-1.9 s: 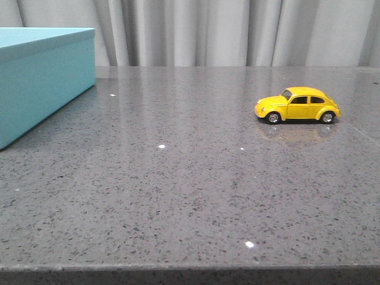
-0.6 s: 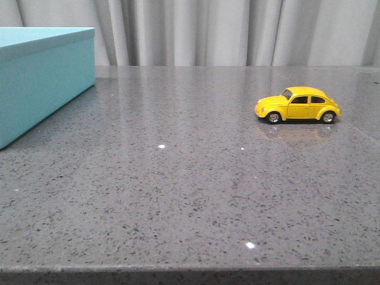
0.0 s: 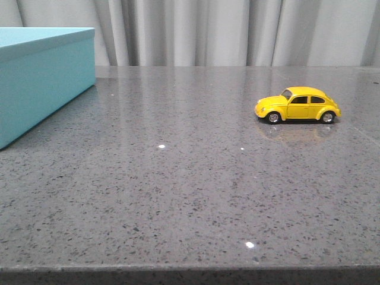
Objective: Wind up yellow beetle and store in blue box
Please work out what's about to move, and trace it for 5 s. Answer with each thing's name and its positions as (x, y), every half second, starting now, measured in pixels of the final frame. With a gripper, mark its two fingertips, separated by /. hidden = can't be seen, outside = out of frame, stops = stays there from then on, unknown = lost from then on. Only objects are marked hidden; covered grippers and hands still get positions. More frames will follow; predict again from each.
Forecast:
yellow toy beetle car: (298, 106) (298, 106) (298, 106) (298, 106) (298, 106) (298, 106) (296, 105) (303, 105) (348, 104) (348, 104) (275, 106)
robot's right gripper: outside outside outside outside (293, 24)/(332, 31) (268, 67)/(306, 72) (264, 88)/(301, 92) (272, 90)/(309, 93) (316, 92)/(354, 90) (347, 82)/outside outside

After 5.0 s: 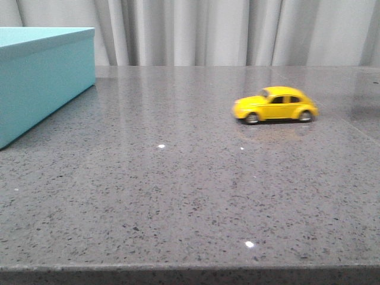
yellow toy beetle car: (275, 106) (110, 112) (89, 113) (84, 113) (84, 113) (84, 113) (84, 113) (84, 113) (85, 112) (89, 110) hidden
robot's left gripper: outside outside outside outside outside (100, 21)/(105, 39) (107, 77)/(110, 94) (109, 89)/(111, 106) (109, 93)/(110, 103) (127, 74)/(128, 83) outside

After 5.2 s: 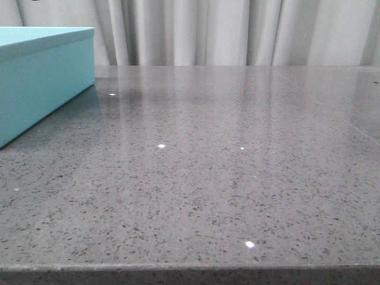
robot's left gripper: outside outside outside/(3, 61) outside/(6, 75) outside/(3, 61) outside outside outside outside outside outside

